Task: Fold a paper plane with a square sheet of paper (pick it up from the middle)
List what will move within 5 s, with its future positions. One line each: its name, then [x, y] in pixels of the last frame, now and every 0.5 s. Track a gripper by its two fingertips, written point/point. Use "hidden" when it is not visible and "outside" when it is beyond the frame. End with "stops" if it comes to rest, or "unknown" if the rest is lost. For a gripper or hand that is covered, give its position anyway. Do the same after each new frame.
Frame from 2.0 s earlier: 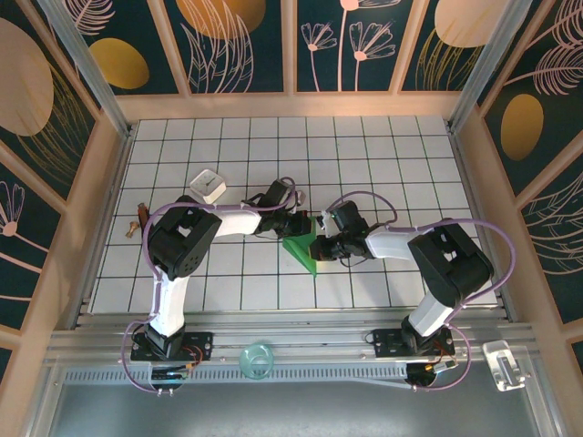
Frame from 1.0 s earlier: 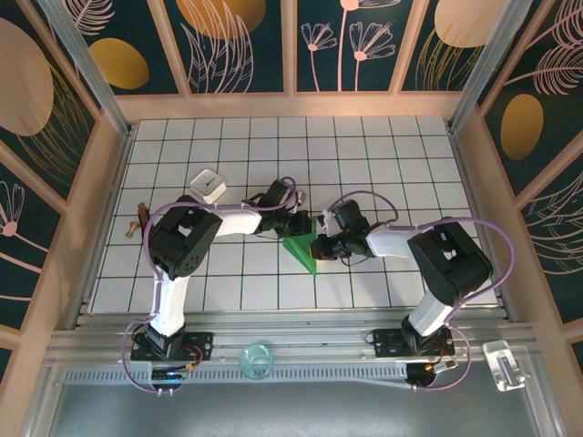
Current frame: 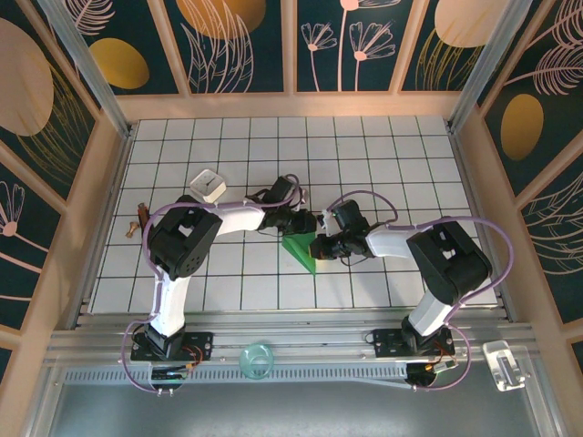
robot's left gripper: [308, 228]/[314, 228] [293, 219]/[294, 219] [294, 243]/[294, 243] [305, 221]/[306, 221] [305, 223]/[305, 223] [305, 224]/[306, 224] [305, 223]/[306, 223] [303, 214]/[305, 214] [301, 255]/[301, 255] [311, 258]/[311, 258] [309, 263]/[310, 263]

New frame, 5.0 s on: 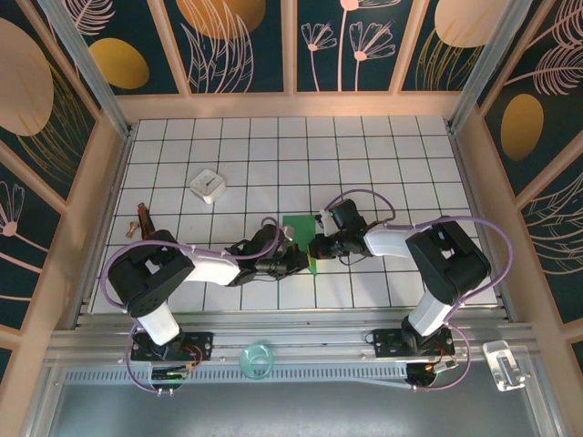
robot's left gripper: [309, 263]/[310, 263] [310, 266]/[310, 266] [312, 266]/[313, 266] [314, 265]/[315, 265] [313, 269]/[314, 268] [315, 272]/[315, 272] [318, 273]/[318, 273] [314, 266]/[314, 266] [299, 243]/[299, 243] [298, 247]/[298, 246] [294, 248]/[295, 248]

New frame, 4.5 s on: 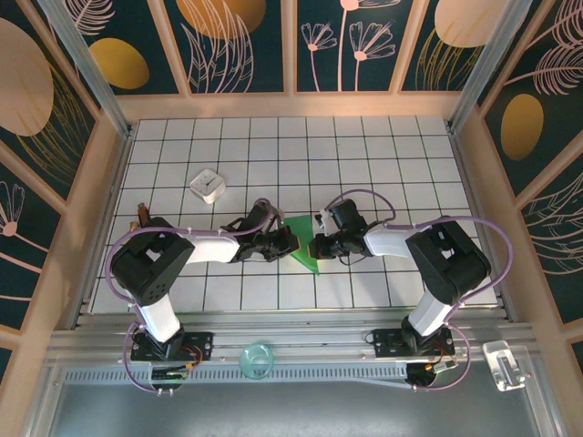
robot's right gripper: [311, 253]/[311, 253] [311, 253]/[311, 253] [311, 253]/[311, 253] [313, 253]/[317, 253] [305, 259]/[307, 259] [300, 268]/[301, 268] [303, 264]/[303, 264] [308, 268]/[308, 268] [313, 272]/[313, 272] [324, 279]/[324, 279] [303, 264]/[303, 264]

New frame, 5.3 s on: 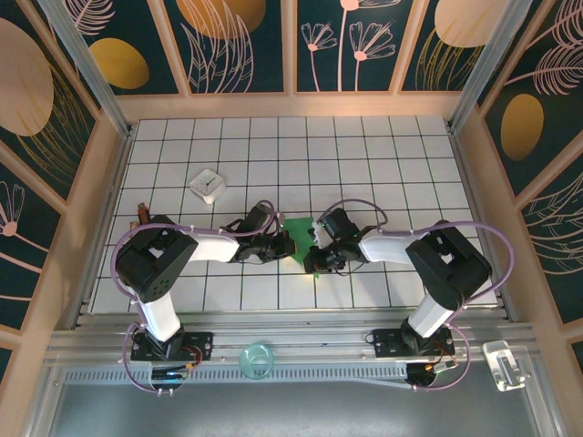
robot's left gripper: [293, 251]/[293, 251] [293, 251]/[293, 251] [293, 251]/[293, 251] [293, 250]/[294, 250] [305, 245]/[306, 245] [309, 262]/[309, 262] [307, 265]/[308, 265] [302, 258]/[302, 258] [294, 253]/[294, 252] [282, 243]/[282, 243] [266, 242]/[273, 238]
robot's right gripper: [306, 270]/[306, 270] [315, 279]/[315, 279] [311, 270]/[311, 270] [315, 274]/[315, 274] [315, 274]/[315, 274] [315, 274]/[315, 274] [315, 274]/[315, 274] [316, 275]/[316, 275] [316, 275]/[316, 275] [316, 275]/[316, 275] [312, 258]/[313, 258]

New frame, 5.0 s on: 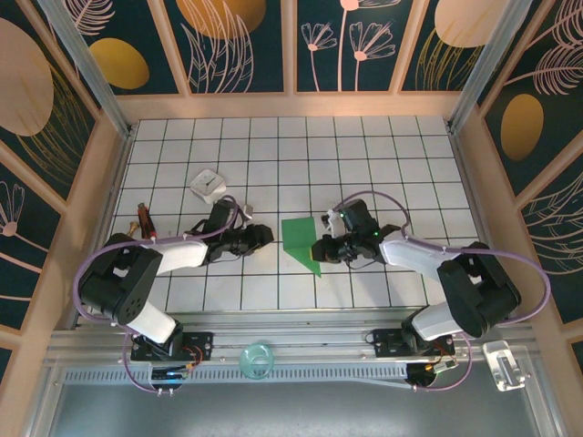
robot's left gripper: [266, 242]/[274, 238] [278, 250]/[287, 244] [284, 250]/[294, 245] [286, 248]/[296, 242] [285, 249]/[294, 242] [286, 249]/[291, 246] [288, 248]/[289, 247] [288, 242]/[289, 242] stops
robot's right gripper: [311, 257]/[312, 257] [314, 251]/[314, 251] [314, 250]/[314, 250] [314, 250]/[314, 250] [314, 250]/[314, 250] [314, 250]/[314, 250] [314, 249]/[314, 249] [304, 245]/[309, 244] [297, 257]/[311, 253] [295, 256]/[310, 251] [297, 252]/[310, 247]

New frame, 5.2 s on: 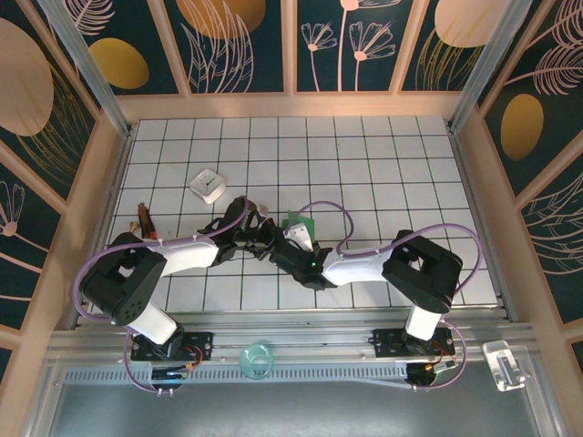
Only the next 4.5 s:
robot's left gripper: [289, 241]/[290, 240] [289, 241]/[290, 240] [289, 241]/[290, 241] [289, 241]/[290, 241] [275, 228]/[280, 222] [277, 247]/[280, 244] [278, 249]/[281, 246] [290, 244]/[294, 241] [306, 235]/[309, 231] [306, 240]/[309, 237]
robot's right gripper: [299, 253]/[311, 249] [301, 253]/[310, 250] [301, 252]/[309, 249] [305, 250]/[306, 250] [315, 253]/[315, 253] [307, 258]/[307, 258] stops

